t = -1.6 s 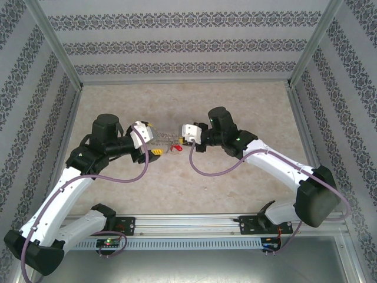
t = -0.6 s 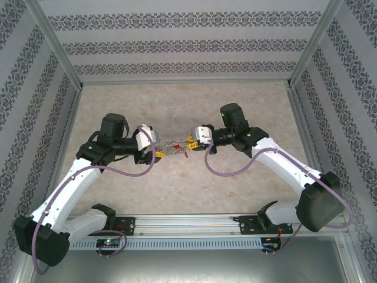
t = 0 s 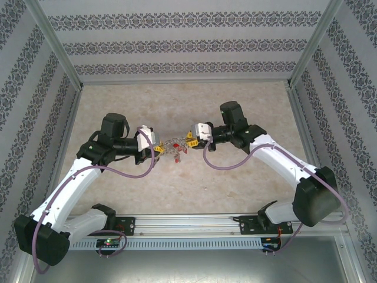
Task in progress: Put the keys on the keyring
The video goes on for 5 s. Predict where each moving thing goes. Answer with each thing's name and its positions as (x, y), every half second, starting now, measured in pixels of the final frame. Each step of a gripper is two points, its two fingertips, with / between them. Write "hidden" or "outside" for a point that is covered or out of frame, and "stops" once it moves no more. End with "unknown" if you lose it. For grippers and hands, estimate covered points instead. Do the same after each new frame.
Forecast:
large metal keyring with tagged keys: (175, 146) (172, 145) (170, 144) (170, 145) (171, 147) (173, 148) (185, 152) (189, 151) stops
robot's left gripper: (164, 148)/(165, 149) (164, 143)/(164, 144) (166, 145)/(166, 146) (166, 146)/(167, 147) (166, 149)/(166, 150) (164, 150)/(164, 151) (165, 146)/(168, 156) (166, 145)/(169, 157) (175, 139)/(179, 152) (180, 142)/(183, 157) (181, 147)/(184, 159)
robot's right gripper: (187, 144)/(186, 140) (196, 139)/(197, 128) (176, 145)/(176, 135) (174, 146)/(173, 136) (177, 147)/(175, 138) (178, 143)/(177, 138) (179, 144)/(178, 139) (186, 144)/(185, 140) stops

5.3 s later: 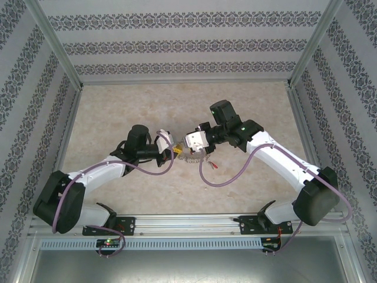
large metal keyring with tagged keys: (193, 151) (183, 145) (177, 144) (178, 144) (178, 143) (179, 144) (182, 149) (186, 148) stops
robot's left gripper: (181, 151)/(181, 151) (174, 144)/(174, 145) (168, 143)/(168, 143) (166, 141)/(167, 141) (167, 141)/(168, 141) (168, 137)/(170, 148) (164, 134)/(166, 151) (179, 149)/(175, 163) (183, 155)/(180, 168) (184, 159)/(182, 167) (185, 160)/(183, 166)
robot's right gripper: (187, 146)/(186, 142) (187, 148)/(185, 137) (185, 142)/(184, 129) (177, 144)/(177, 135) (183, 149)/(183, 142) (184, 144)/(184, 143) (191, 149)/(191, 148) (189, 153)/(188, 151) (190, 150)/(189, 149) (190, 151)/(190, 150) (192, 152)/(188, 148)

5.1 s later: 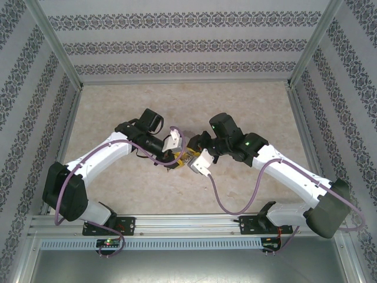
large metal keyring with tagged keys: (186, 146) (184, 137) (180, 141) (178, 137) (177, 132) (175, 130) (174, 130) (179, 129) (186, 128) (190, 134) (191, 143)
robot's left gripper: (185, 159)/(184, 165) (189, 150)/(189, 155) (190, 148)/(190, 148) (190, 142)/(190, 142) (186, 133)/(186, 133) (186, 134)/(186, 134) (185, 135)/(185, 135) (185, 135)/(185, 135) (181, 132)/(184, 142) (172, 125)/(175, 138) (180, 126)/(183, 137)
robot's right gripper: (193, 153)/(188, 148) (200, 149)/(197, 141) (194, 145)/(193, 136) (198, 148)/(199, 139) (196, 139)/(198, 133) (192, 139)/(193, 135) (189, 138)/(190, 135) (189, 137)/(189, 137) (192, 135)/(192, 135) (203, 136)/(203, 136) (204, 144)/(204, 144)

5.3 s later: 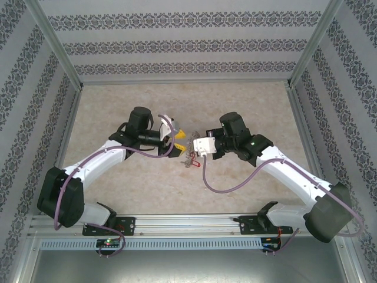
large metal keyring with tagged keys: (192, 149) (187, 146) (188, 141) (188, 141) (189, 142) stops
robot's left gripper: (186, 137)/(187, 149) (188, 141)/(189, 150) (186, 142)/(186, 142) (186, 142)/(186, 142) (186, 145)/(186, 145) (186, 144)/(186, 144) (187, 143)/(187, 143) (187, 144)/(187, 144) (186, 144)/(186, 144) (184, 133)/(186, 143) (189, 137)/(191, 145)
robot's right gripper: (199, 144)/(199, 143) (191, 138)/(191, 138) (191, 139)/(191, 138) (192, 139)/(192, 138) (192, 142)/(193, 135) (196, 144)/(196, 140) (194, 147)/(195, 138) (192, 142)/(193, 140) (193, 142)/(193, 141) (195, 142)/(195, 142) (195, 139)/(195, 139)

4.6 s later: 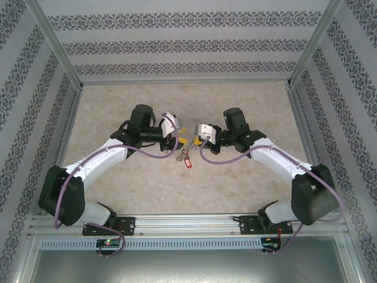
large metal keyring with tagged keys: (189, 146) (189, 143) (188, 140) (187, 138) (186, 138) (185, 138) (182, 136) (181, 137) (180, 139) stops
robot's left gripper: (185, 132)/(188, 142) (189, 138)/(191, 144) (189, 140)/(189, 140) (187, 141)/(187, 141) (186, 141)/(186, 141) (185, 139)/(185, 139) (181, 132)/(181, 132) (178, 134)/(178, 134) stops
robot's right gripper: (195, 142)/(195, 141) (194, 140)/(194, 139) (194, 140)/(194, 139) (193, 142)/(194, 138) (192, 140)/(192, 137) (190, 137)/(190, 137) (189, 130)/(189, 129) (196, 121)/(196, 120) (185, 135)/(187, 126) (184, 140)/(185, 134) (183, 136)/(183, 136)

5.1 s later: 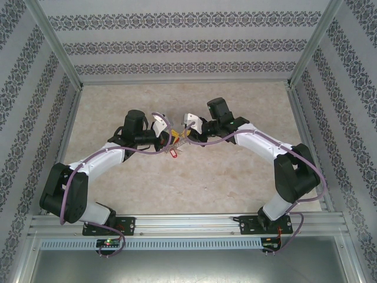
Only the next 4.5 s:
large metal keyring with tagged keys: (178, 140) (175, 132) (177, 130) (179, 138) (178, 137) (176, 134) (175, 130) (172, 126) (178, 132) (180, 136)
robot's left gripper: (178, 136)/(178, 136) (177, 125)/(177, 125) (173, 120)/(173, 120) (179, 131)/(179, 131) (179, 132)/(179, 132) (178, 129)/(178, 129) (176, 120)/(176, 120) (172, 117)/(172, 117) (179, 127)/(179, 127) (182, 132)/(182, 132)
robot's right gripper: (183, 136)/(183, 136) (185, 125)/(185, 124) (192, 120)/(193, 119) (185, 132)/(186, 124) (185, 135)/(185, 130) (183, 128)/(183, 128) (184, 119)/(185, 119) (188, 121)/(190, 119) (189, 131)/(189, 118) (182, 137)/(182, 134)

